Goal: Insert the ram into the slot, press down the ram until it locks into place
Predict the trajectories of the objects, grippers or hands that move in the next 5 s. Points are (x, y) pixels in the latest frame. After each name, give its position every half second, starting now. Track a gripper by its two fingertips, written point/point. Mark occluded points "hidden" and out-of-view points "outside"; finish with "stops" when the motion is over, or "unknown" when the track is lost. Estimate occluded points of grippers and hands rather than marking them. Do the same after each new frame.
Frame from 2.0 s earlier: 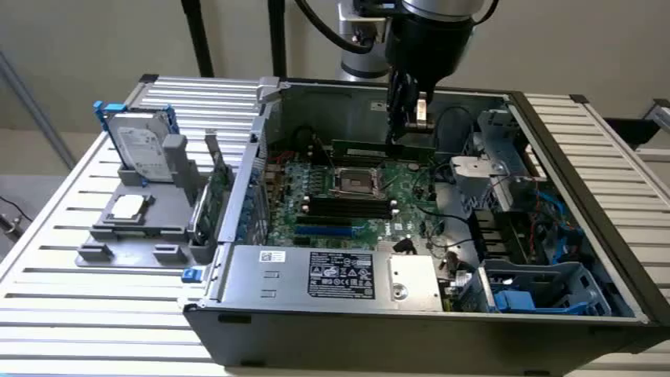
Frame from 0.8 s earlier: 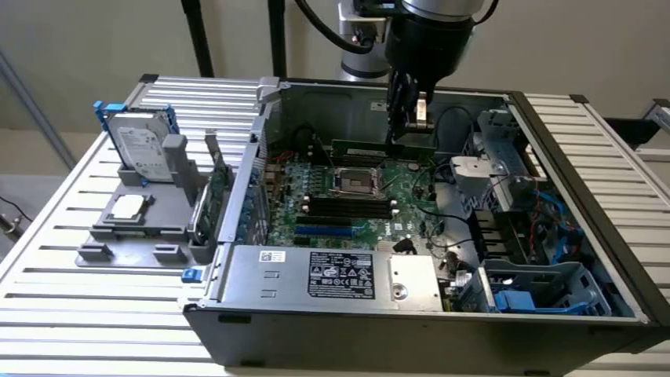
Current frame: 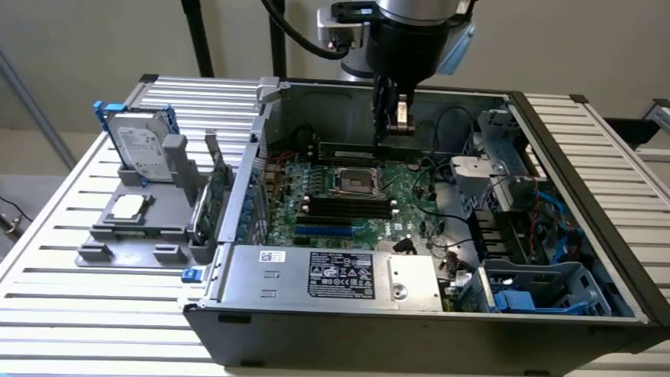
green RAM stick: (370, 154) (362, 152) (360, 150) (357, 152) (356, 156) (354, 160) (354, 165) (353, 170) (351, 174) (350, 178) (350, 180)
gripper: (384, 141)/(384, 143) (376, 140)/(376, 141) (373, 139)/(373, 140) (370, 140)/(371, 142) (368, 145)/(368, 146) (366, 149)/(366, 150) (364, 154)/(364, 155) (363, 159)/(363, 160) (362, 163)/(362, 164) (360, 168)/(360, 169) (359, 170)/(359, 171)

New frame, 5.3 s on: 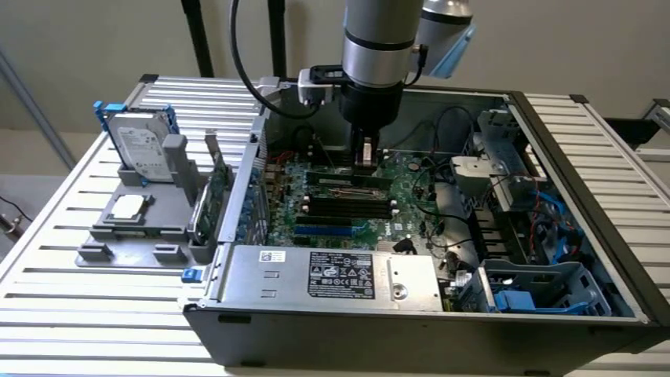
green RAM stick: (350, 181) (349, 184) (349, 188) (349, 192) (350, 195) (350, 197) stops
gripper: (359, 170)/(359, 172) (358, 172)/(359, 174) (358, 176)/(358, 178) (358, 180)/(358, 181) (359, 182)/(359, 183) (360, 184)/(360, 185) stops

